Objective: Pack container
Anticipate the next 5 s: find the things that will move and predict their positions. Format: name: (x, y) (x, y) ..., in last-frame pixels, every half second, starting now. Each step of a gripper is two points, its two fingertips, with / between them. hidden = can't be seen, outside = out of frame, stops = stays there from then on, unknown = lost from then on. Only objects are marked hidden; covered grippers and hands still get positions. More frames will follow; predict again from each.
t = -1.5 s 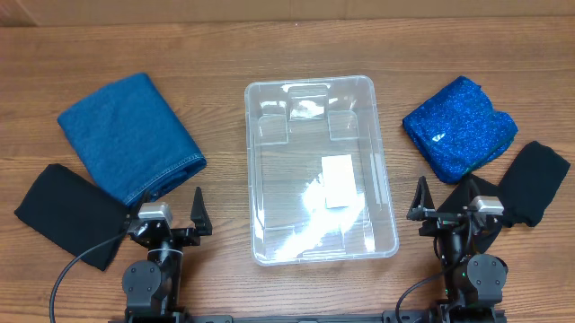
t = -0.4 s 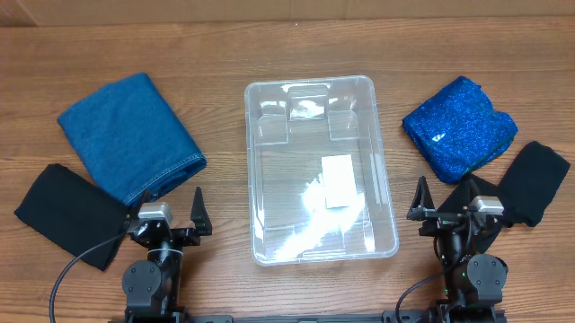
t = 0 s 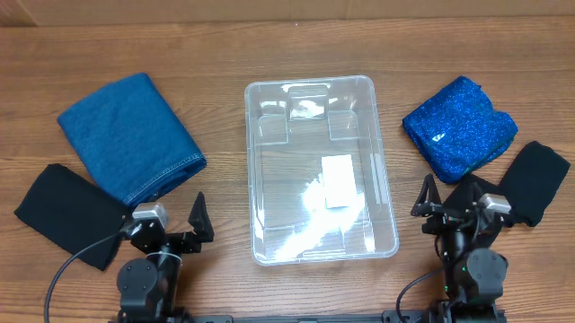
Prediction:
blue sequined cloth: (459, 128) (459, 128) (459, 128) (440, 120) (446, 61) (311, 149) (305, 154) stops
small black folded cloth: (469, 214) (469, 214) (469, 214) (469, 214) (469, 214) (469, 214) (469, 214) (469, 214) (469, 214) (467, 211) (419, 98)
robot's left gripper: (154, 200)/(199, 196) (126, 179)/(181, 170) (135, 180)/(188, 172) stops
robot's right gripper: (429, 177)/(473, 185) (436, 124)/(480, 141) (475, 141)/(497, 171) (451, 140)/(456, 147) (453, 62)/(455, 64) (317, 144)/(320, 143) (313, 155)/(339, 144) (531, 89)/outside (493, 196)/(513, 235) (477, 212)/(481, 222) (411, 96)/(413, 96)

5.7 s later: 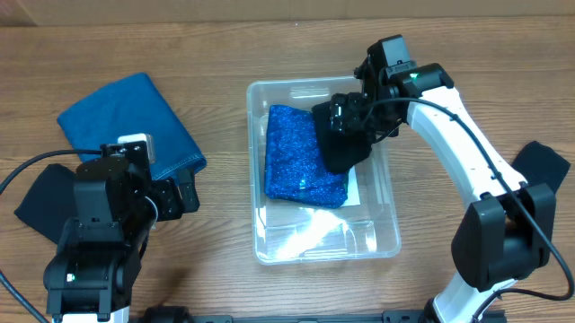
narrow black folded cloth: (531, 184) (531, 184) (529, 182) (519, 168) (438, 154) (331, 169) (328, 197) (325, 224) stops
robot's right gripper: (328, 125)/(368, 128) (512, 102)/(549, 140) (532, 177)/(546, 217) (515, 187)/(516, 192) (450, 104)/(451, 105) (352, 193)/(352, 191) (341, 247)/(345, 205) (343, 230)/(343, 230) (351, 224)/(354, 223) (351, 227)/(353, 227) (338, 113)/(354, 108)

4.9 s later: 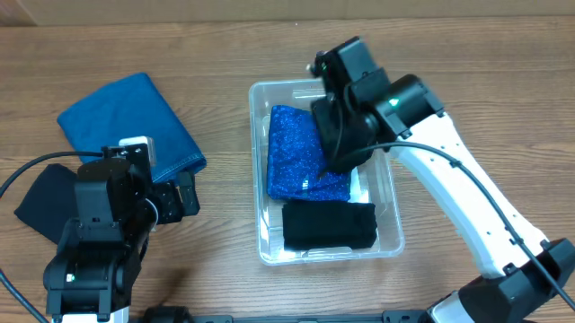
large black folded cloth: (74, 215) (74, 215) (74, 215) (77, 213) (80, 211) (145, 209) (225, 207) (305, 204) (322, 212) (323, 218) (323, 218)
robot's left gripper: (139, 183)/(191, 175) (139, 183)/(191, 176) (113, 213)/(163, 191) (34, 295)/(33, 244) (60, 235)/(74, 200) (74, 197)/(75, 195) (285, 116)/(287, 117) (323, 193)/(324, 195) (322, 205)/(328, 230) (91, 102)/(146, 83) (103, 187)/(124, 156)
robot's right gripper: (320, 117)/(338, 110) (355, 149)/(365, 146) (450, 63)/(501, 80) (460, 74)/(505, 95) (460, 73)/(505, 95) (461, 75)/(506, 96) (470, 81)/(514, 105) stops

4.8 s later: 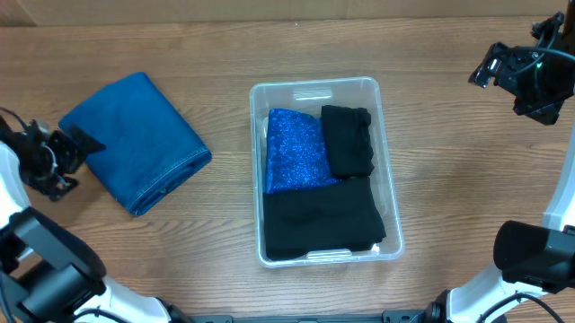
folded blue jeans: (135, 142) (135, 142) (149, 134) (217, 124) (285, 114) (331, 120) (337, 147) (326, 163) (318, 168) stops
robot's left gripper: (80, 181)/(104, 146) (95, 191)/(118, 161) (131, 164)/(134, 158) (95, 109)/(97, 108) (291, 121)/(292, 122) (320, 124)/(321, 125) (319, 149)/(320, 150) (275, 158)/(310, 169) (287, 113)/(289, 113) (278, 138)/(320, 152) (83, 133)/(145, 120)
robot's right gripper: (471, 81)/(516, 106) (471, 81)/(516, 106) (471, 82)/(515, 107) (471, 82)/(515, 107) (471, 82)/(515, 107) (471, 82)/(515, 107) (471, 82)/(515, 107) (471, 82)/(515, 107) (471, 82)/(515, 107) (471, 81)/(516, 106) (465, 70)/(518, 85)

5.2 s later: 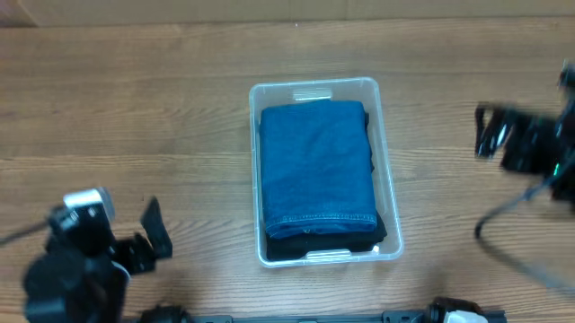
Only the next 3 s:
robot's left gripper: (97, 218)/(157, 205) (116, 246)/(171, 233) (116, 246)/(171, 233) (116, 247)/(171, 233) (116, 246)/(171, 233) (123, 183)/(175, 178) (141, 194)/(189, 189)
robot's right gripper: (475, 122)/(535, 130) (438, 200)/(489, 208) (430, 176)/(485, 170) (423, 182)/(472, 182) stops

